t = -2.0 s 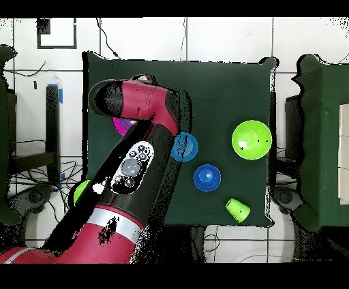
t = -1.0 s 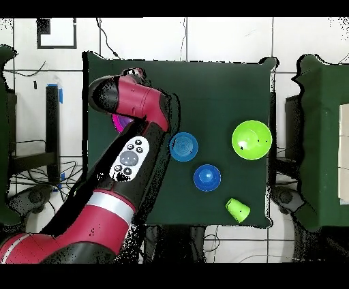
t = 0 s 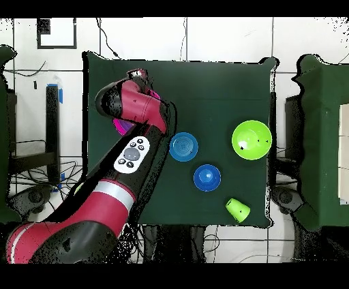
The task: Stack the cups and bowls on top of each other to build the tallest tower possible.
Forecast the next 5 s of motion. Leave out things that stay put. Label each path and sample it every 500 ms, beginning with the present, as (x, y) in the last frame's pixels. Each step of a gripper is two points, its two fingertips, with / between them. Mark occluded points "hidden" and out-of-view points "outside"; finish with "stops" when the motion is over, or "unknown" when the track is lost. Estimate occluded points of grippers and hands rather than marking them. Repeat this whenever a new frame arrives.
robot gripper: (135, 103)/(152, 103) (136, 106)/(153, 106) (136, 109)/(153, 110) (133, 108)/(151, 109) (131, 107)/(149, 108) (131, 109)/(148, 109) (130, 112)/(147, 112) (127, 115)/(145, 114) (127, 116)/(144, 115) (130, 117)/(147, 117) (133, 119)/(149, 121)

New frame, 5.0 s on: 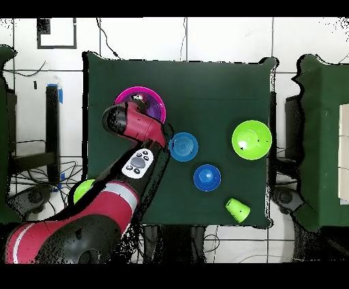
robot gripper: (133, 119)/(149, 121) (133, 119)/(149, 121) (133, 119)/(149, 121) (133, 119)/(148, 121) (133, 125)/(150, 128) (135, 136)/(154, 140) (156, 157)/(176, 163) (150, 176)/(171, 181) (138, 187)/(159, 189) (144, 189)/(164, 189) (164, 189)/(184, 186)

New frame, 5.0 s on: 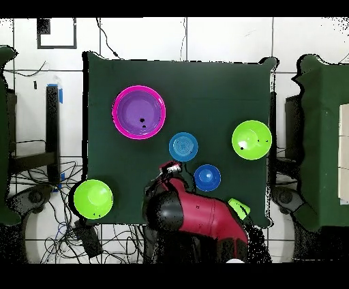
robot gripper: (164, 189)/(184, 186) (174, 194)/(192, 189) (182, 197)/(198, 189) (197, 197)/(211, 187) (211, 195)/(222, 183) (214, 191)/(224, 178) (216, 183)/(226, 170) (229, 184)/(236, 169) (238, 183)/(243, 168) (238, 178)/(242, 163) (233, 173)/(238, 157)

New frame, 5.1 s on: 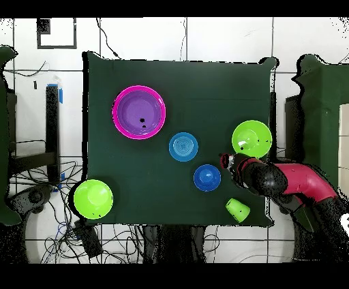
robot gripper: (232, 171)/(236, 156) (231, 163)/(235, 148) (237, 157)/(241, 141) (245, 149)/(250, 134) (249, 143)/(254, 128) (245, 142)/(251, 127) (244, 143)/(249, 128) (242, 146)/(247, 131) (244, 150)/(249, 135) (243, 151)/(248, 137) (241, 152)/(245, 138)

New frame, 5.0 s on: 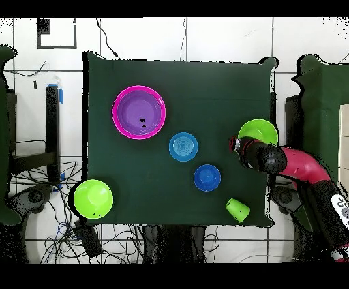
green bowl: (258, 138) (256, 138) (260, 136) (260, 136) (258, 143) (249, 150) (230, 156) (204, 153) (187, 150) (188, 142) (189, 134)
robot gripper: (240, 152)/(245, 138) (241, 147)/(243, 142) (245, 145)/(247, 142) (247, 147)/(248, 144) (244, 153)/(245, 150) (233, 160)/(235, 157) (214, 164)/(216, 161) (188, 160)/(191, 158) (172, 156)/(175, 154) (172, 148)/(175, 146) (172, 138)/(174, 136)

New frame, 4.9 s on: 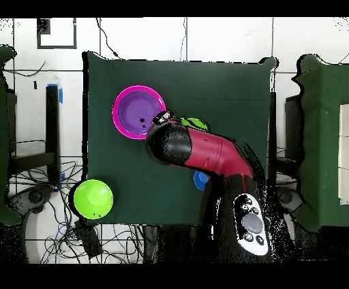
green bowl: (190, 137) (185, 121) (177, 110) (176, 103) (172, 98) hidden (162, 83) (155, 78) (147, 86) (143, 97) (143, 107)
robot gripper: (173, 141)/(176, 139) (167, 125)/(170, 123) (160, 113)/(164, 112) (159, 106)/(162, 104) (155, 100)/(159, 99) (151, 96)/(155, 95) (145, 88)/(148, 87) (138, 83)/(141, 82) (130, 91)/(134, 89) (127, 102)/(130, 101) (128, 112)/(131, 111)

